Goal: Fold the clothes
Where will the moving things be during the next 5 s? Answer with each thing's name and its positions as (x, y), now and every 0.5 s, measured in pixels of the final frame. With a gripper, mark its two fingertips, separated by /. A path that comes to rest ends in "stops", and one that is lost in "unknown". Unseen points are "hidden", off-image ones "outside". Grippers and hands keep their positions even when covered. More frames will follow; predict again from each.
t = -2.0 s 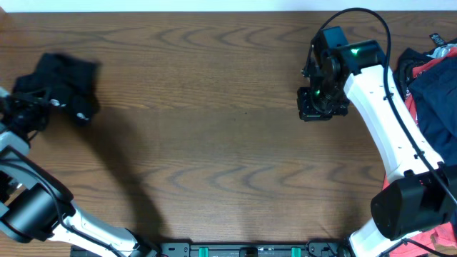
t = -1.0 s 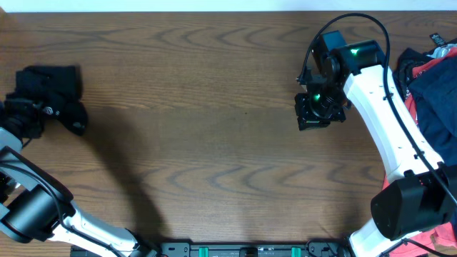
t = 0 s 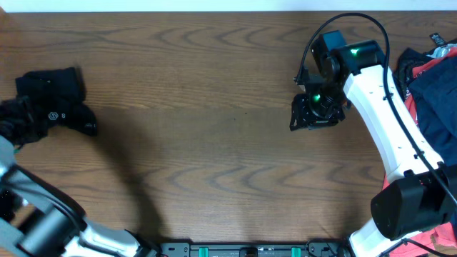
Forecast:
folded black shirt: (52, 104) (52, 106) (53, 107) (51, 104) (47, 99) (42, 94) stops
robot's left gripper: (43, 117)/(33, 96) (35, 113)/(34, 110) (68, 131)/(68, 131) (76, 132)/(76, 131) (59, 114)/(58, 114) (46, 113)/(46, 112) (35, 109)/(35, 108) (44, 100)/(44, 100) (28, 84)/(28, 84) (34, 74)/(34, 73) (43, 73)/(43, 70)
robot's right gripper: (292, 127)/(308, 127) (295, 126)/(304, 126) (295, 126)/(303, 125) (297, 128)/(303, 127) (296, 129)/(301, 129) (299, 136)/(302, 136) (297, 138)/(299, 138) (294, 133)/(298, 133) (286, 117)/(316, 116) (293, 107)/(329, 103) (295, 106)/(332, 102)

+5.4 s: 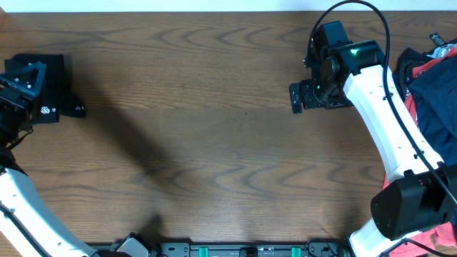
robot's left gripper: (43, 79)/(44, 64) (49, 87)/(43, 59) (60, 72)/(61, 50) (149, 43)/(173, 54) (175, 32)/(207, 51) (128, 32)/(179, 60) (85, 84)/(142, 97) (78, 124)/(131, 124) (107, 134)/(151, 136) (116, 137)/(158, 141) (123, 142)/(163, 145)

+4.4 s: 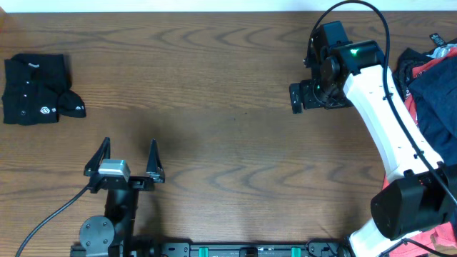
robot's left gripper: (113, 137)/(156, 140) (120, 139)/(161, 143) (128, 147)/(166, 150) (131, 147)/(169, 151) (126, 133)/(166, 138) (125, 134)/(167, 142) (133, 144)/(173, 152) (139, 148)/(175, 154) (138, 147)/(175, 153) (122, 150)/(160, 149) (111, 153)/(150, 148)

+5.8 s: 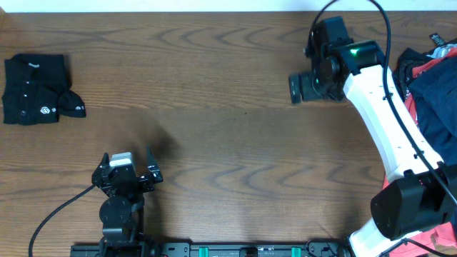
robot's right gripper: (294, 93)/(331, 89) (312, 51)/(357, 47) (366, 110)/(409, 118) (362, 138)/(402, 144) (353, 140)/(391, 146) (338, 144)/(373, 149) (327, 148)/(365, 145) stops

